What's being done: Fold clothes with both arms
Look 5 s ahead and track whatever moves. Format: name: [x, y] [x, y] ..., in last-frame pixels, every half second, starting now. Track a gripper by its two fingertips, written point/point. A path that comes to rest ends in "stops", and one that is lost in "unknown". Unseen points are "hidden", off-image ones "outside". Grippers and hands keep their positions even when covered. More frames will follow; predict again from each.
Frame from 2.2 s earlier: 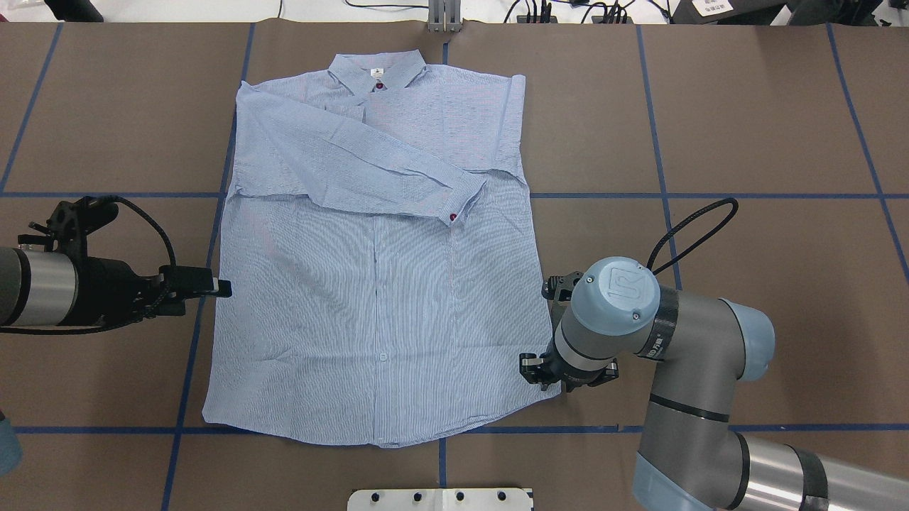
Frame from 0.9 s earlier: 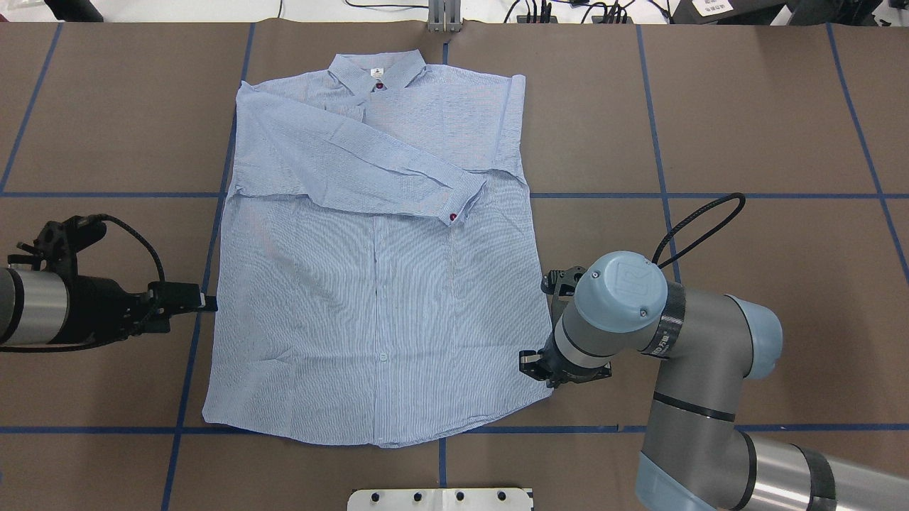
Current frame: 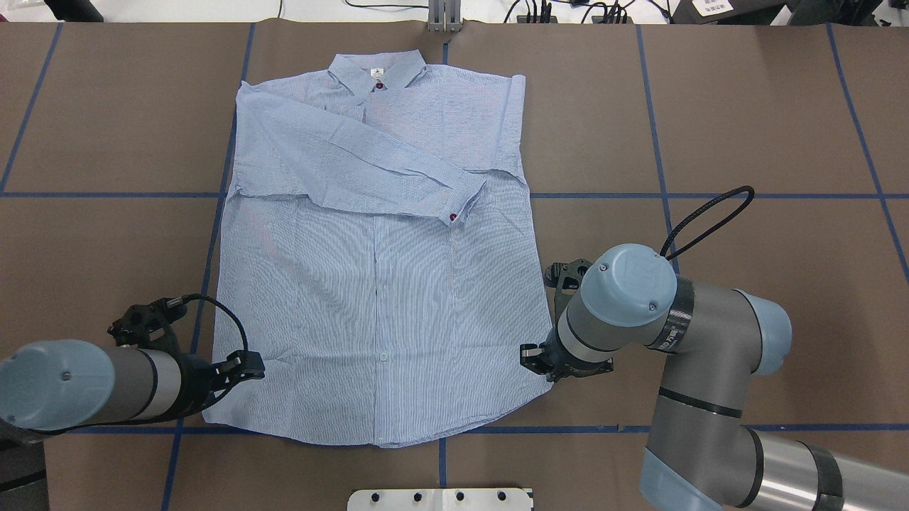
light blue striped shirt: [378, 258] [378, 258] [378, 258] [378, 258] [378, 258] [378, 258] [378, 258] [377, 256] [378, 256] [384, 258] [399, 270]
robot's left gripper: [213, 394]/[259, 371] [216, 400]/[261, 379] [199, 407]/[245, 387] [192, 414]/[237, 395] [201, 424]/[239, 408] [202, 422]/[236, 408] [200, 421]/[232, 408] [213, 416]/[221, 412] [218, 415]/[219, 414] [247, 414]/[248, 414] [259, 416]/[260, 416]
robot's right gripper: [550, 376]/[551, 376] [551, 375]/[552, 375] [552, 375]/[552, 375] [553, 375]/[554, 375] [555, 373]/[555, 373] [556, 371]/[556, 371] [556, 369]/[557, 369] [557, 368]/[558, 368] [559, 363]/[559, 363] [565, 365]/[566, 365] [592, 384]/[593, 384]

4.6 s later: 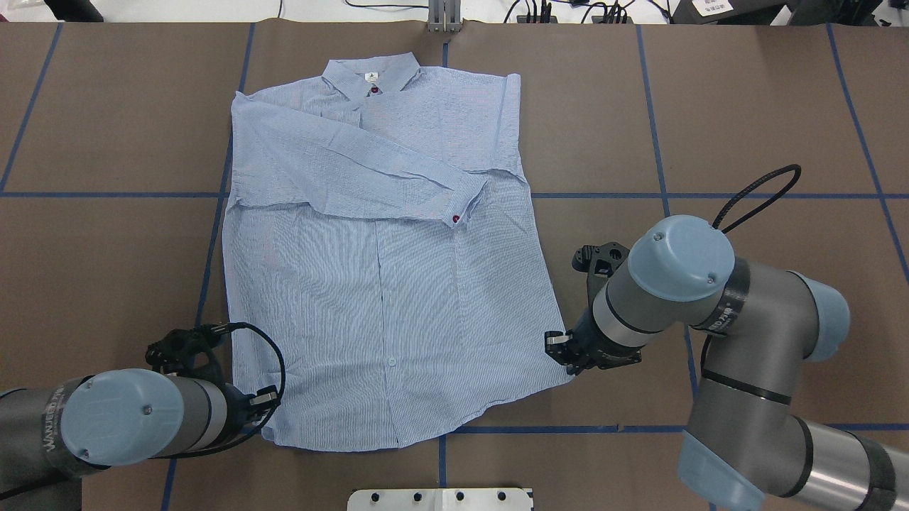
light blue striped shirt: [385, 258] [402, 273] [420, 301] [428, 315] [422, 276] [419, 250] [416, 229] [416, 221] [413, 212] [416, 200] [412, 188]
robot's left gripper: [253, 414]/[255, 413] [258, 420]/[259, 419] [258, 461]/[259, 461] [259, 489]/[260, 489] [258, 403]/[260, 403] [239, 320]/[240, 320] [227, 255]/[228, 255] [240, 211]/[241, 210] [232, 177]/[233, 177] [238, 148]/[240, 147] [240, 126]/[241, 126]
robot's right gripper: [570, 368]/[570, 368] [597, 387]/[598, 387] [625, 417]/[625, 417] [636, 434]/[637, 434] [613, 338]/[614, 338] [618, 240]/[619, 240] [598, 197]/[599, 197] [587, 157]/[587, 158] [579, 125]/[580, 125] [571, 90]/[571, 91] [569, 79]/[569, 80]

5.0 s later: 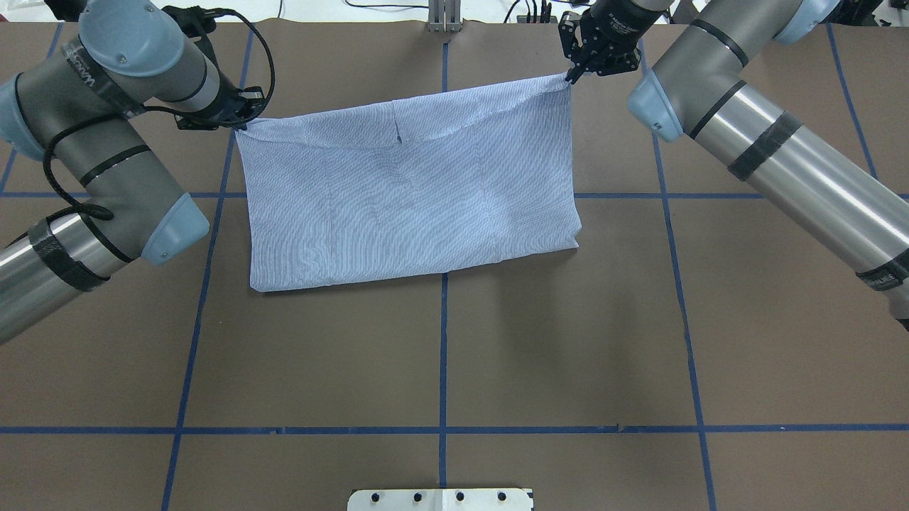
robot's left gripper: [240, 126]/[241, 126] [251, 120]/[252, 120] [261, 125]/[262, 124] [259, 139]/[280, 133] [232, 131]/[284, 117] [229, 128]/[283, 113] stops
robot's right gripper: [569, 80]/[570, 80] [569, 92]/[569, 92] [562, 107]/[563, 107] [563, 111]/[570, 115] [551, 100]/[592, 120] [549, 143]/[596, 166] [551, 192]/[599, 214] [544, 211]/[593, 229] [545, 214]/[595, 222] [540, 212]/[584, 215] [538, 214]/[580, 216]

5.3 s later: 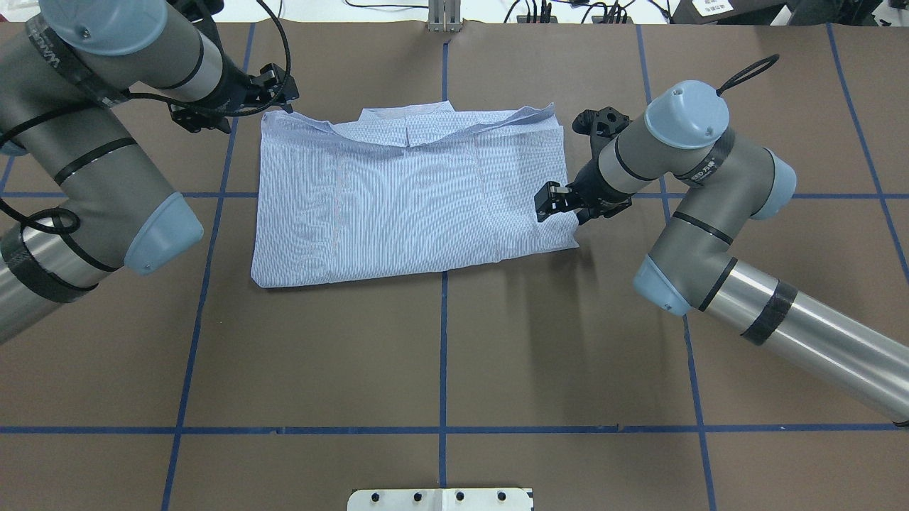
light blue striped shirt: [413, 196] [413, 196] [415, 197] [455, 226] [497, 275] [531, 323] [546, 361] stops
robot's left gripper: [231, 126]/[287, 108] [229, 125]/[286, 107] [226, 122]/[283, 103] [223, 122]/[280, 103] [223, 121]/[280, 102] [222, 120]/[280, 101] [226, 123]/[284, 105] [257, 185]/[315, 170] [318, 287]/[370, 265] [338, 324]/[384, 304] [345, 334]/[387, 316]
robot's right gripper: [539, 217]/[578, 220] [553, 225]/[557, 225] [572, 242]/[573, 242] [615, 282]/[615, 282] [654, 355]/[654, 355] [674, 468]/[674, 468] outside [669, 432]/[704, 428] [670, 300]/[707, 304] [667, 277]/[706, 281] [667, 276]/[706, 280]

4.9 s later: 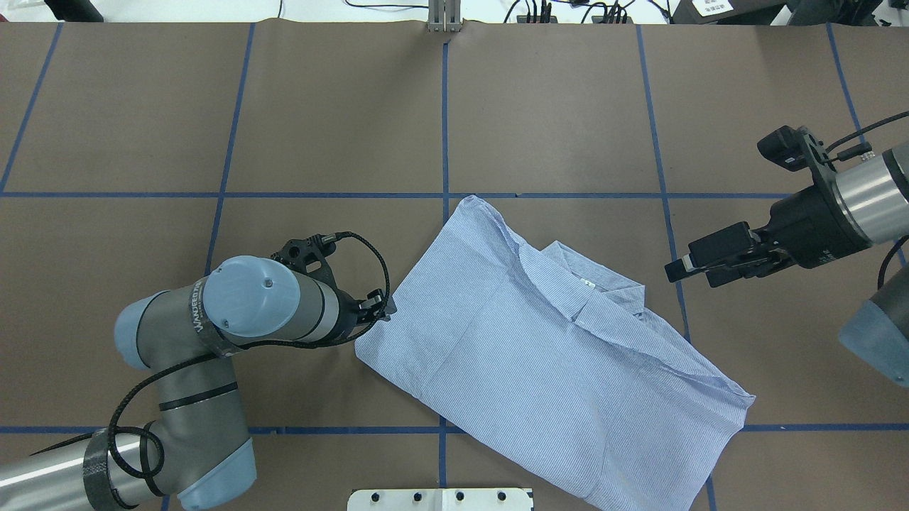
robot's left gripper: [344, 334]/[386, 316] [349, 341]/[387, 324] [352, 348]/[387, 334] [359, 356]/[383, 347] [360, 358]/[377, 352] [365, 356]/[368, 355] [348, 361]/[377, 349] [345, 359]/[376, 347] [353, 356]/[377, 347] [362, 353]/[371, 349] [367, 349]/[368, 349]
robot's right gripper: [667, 276]/[705, 280] [667, 276]/[706, 281] [667, 276]/[706, 280] [668, 275]/[707, 281] [666, 274]/[705, 280] [660, 267]/[699, 274] [656, 263]/[696, 270] [650, 256]/[690, 263] stops

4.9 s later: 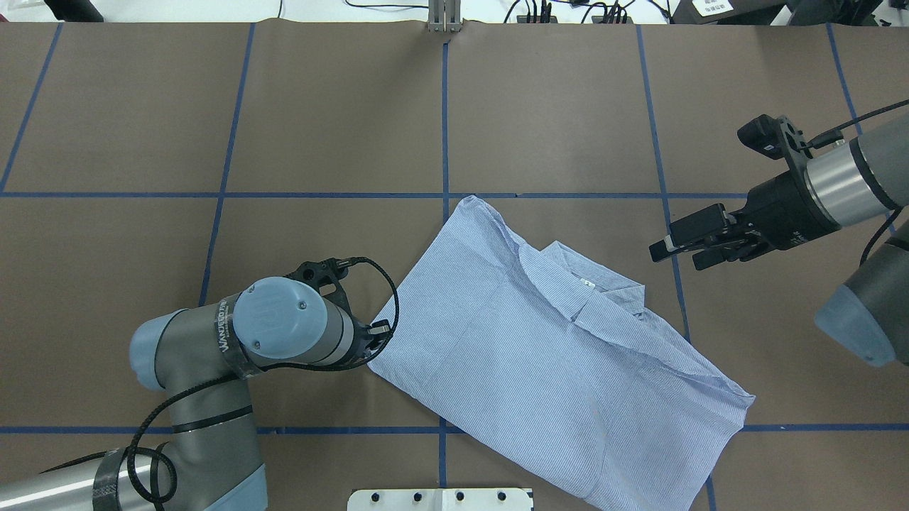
light blue striped shirt: [548, 361] [537, 347] [523, 329] [504, 298] [485, 267] [472, 247] stops
robot's left gripper: [367, 350]/[367, 350] [370, 321]/[371, 321] [353, 236]/[354, 236] [376, 161]/[377, 161] [383, 110]/[384, 110] [388, 93]/[389, 93] [373, 80]/[389, 75] [343, 85]/[387, 73] [308, 122]/[352, 109] [298, 129]/[344, 116] [299, 129]/[346, 115]
robot's right gripper: [652, 256]/[692, 263] [654, 257]/[695, 265] [656, 257]/[696, 265] [656, 257]/[696, 264] [658, 255]/[698, 263] [662, 253]/[702, 261] [652, 240]/[693, 248] [582, 224]/[631, 229] [515, 209]/[569, 207] [497, 225]/[548, 215] [502, 252]/[551, 237]

